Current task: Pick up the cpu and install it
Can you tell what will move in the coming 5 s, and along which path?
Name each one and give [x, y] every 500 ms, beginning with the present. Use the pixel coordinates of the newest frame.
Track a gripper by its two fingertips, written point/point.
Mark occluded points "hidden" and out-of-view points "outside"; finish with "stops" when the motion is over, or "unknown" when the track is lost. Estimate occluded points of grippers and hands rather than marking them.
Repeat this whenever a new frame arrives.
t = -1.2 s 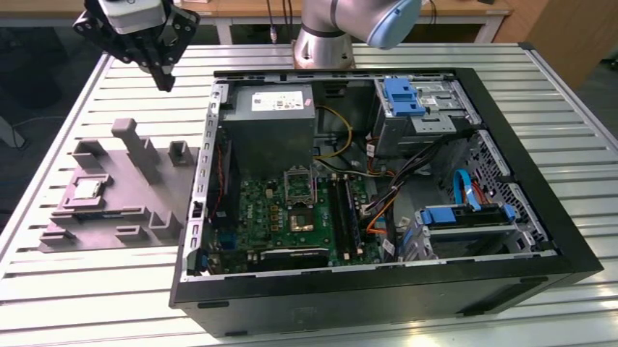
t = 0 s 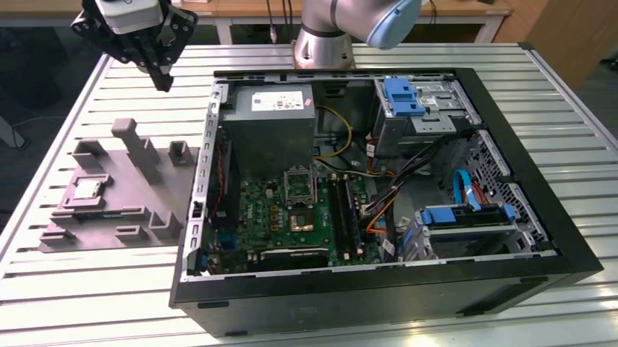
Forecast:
gripper: [166, 91]/[166, 91] [166, 91]/[165, 91] [164, 91]/[164, 91] [163, 91]/[163, 91] [161, 91]/[161, 91] [159, 91]/[159, 91] [157, 91]/[157, 91] [155, 91]/[155, 91] [153, 91]/[153, 91] stops

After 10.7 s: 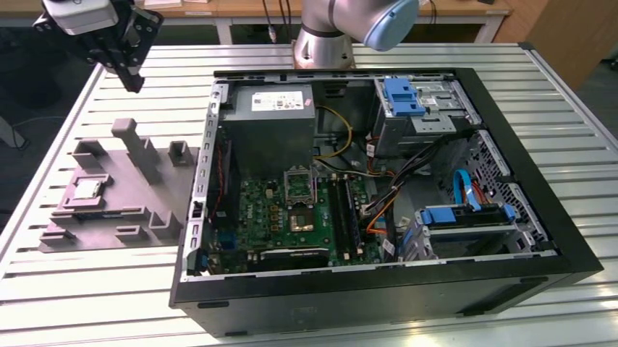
gripper: [137, 92]/[136, 92] [135, 92]/[135, 92] [134, 92]/[134, 92] [132, 92]/[131, 92] [131, 92]/[130, 92] [130, 92]/[130, 92] [129, 92]/[128, 92] [128, 92]/[127, 92] [123, 93]/[123, 93] stops

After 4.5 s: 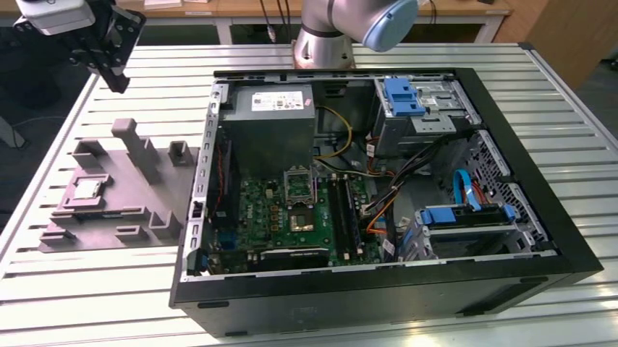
gripper: [122, 93]/[121, 93] [121, 93]/[121, 93] [120, 93]/[119, 93] [118, 93]/[118, 93] [117, 93]/[116, 93] [115, 93]/[114, 93] [113, 93]/[113, 93] stops

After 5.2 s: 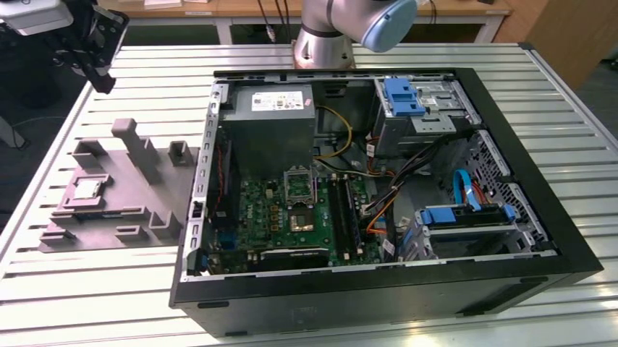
gripper: [108, 93]/[107, 93] [106, 93]/[105, 93] [104, 93]/[103, 93] [102, 94]/[102, 94] [101, 94]/[100, 94] [100, 94]/[99, 94] [99, 94]/[99, 94] stops

